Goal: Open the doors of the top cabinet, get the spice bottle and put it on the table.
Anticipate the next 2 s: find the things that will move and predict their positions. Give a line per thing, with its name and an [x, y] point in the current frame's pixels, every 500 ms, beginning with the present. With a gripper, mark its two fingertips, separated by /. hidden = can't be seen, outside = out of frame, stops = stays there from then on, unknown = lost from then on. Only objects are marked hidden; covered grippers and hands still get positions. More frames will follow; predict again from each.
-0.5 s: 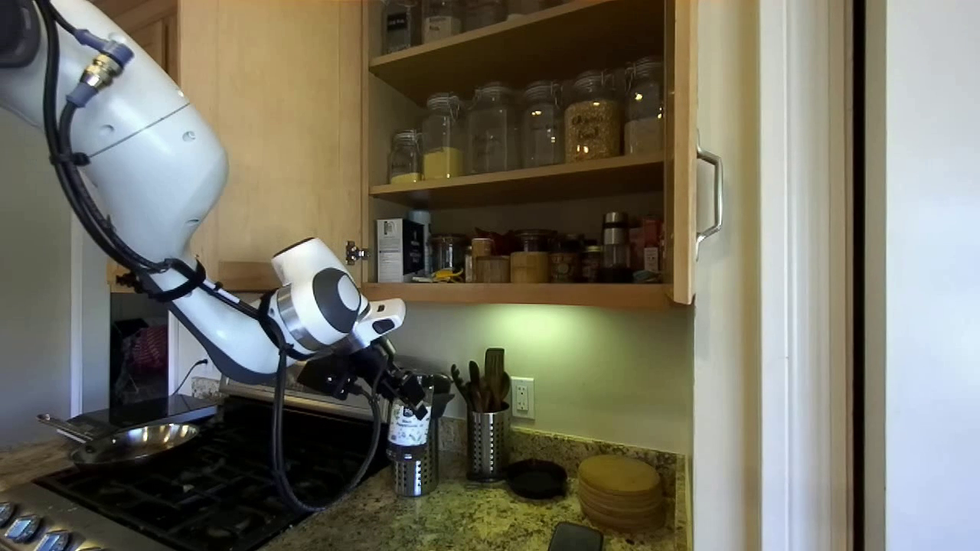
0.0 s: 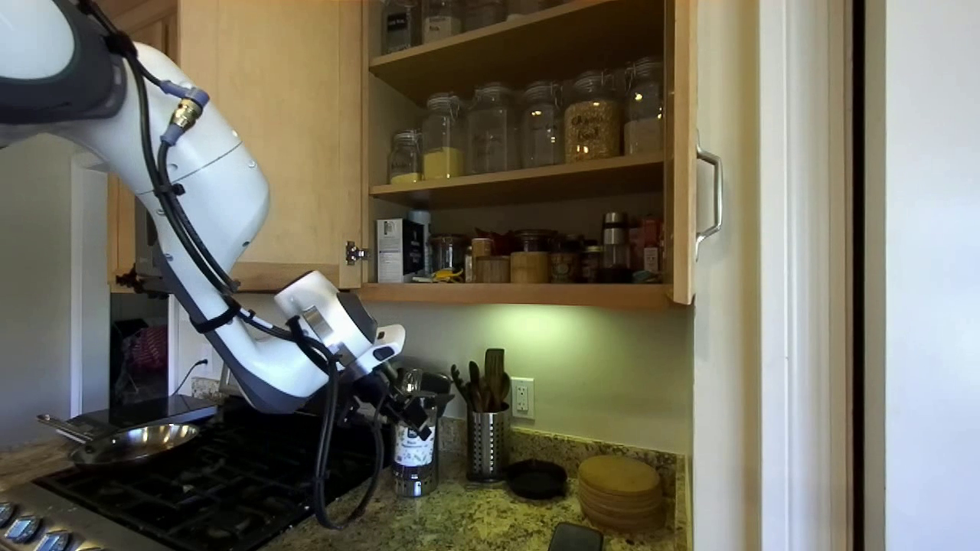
spice bottle with white label: [415, 441] [416, 465] [418, 495] [417, 509] [416, 510]
gripper: [425, 435]/[407, 428] [426, 462]/[410, 452] [427, 494]/[413, 483] [423, 516]/[409, 502] [412, 474]/[393, 458]

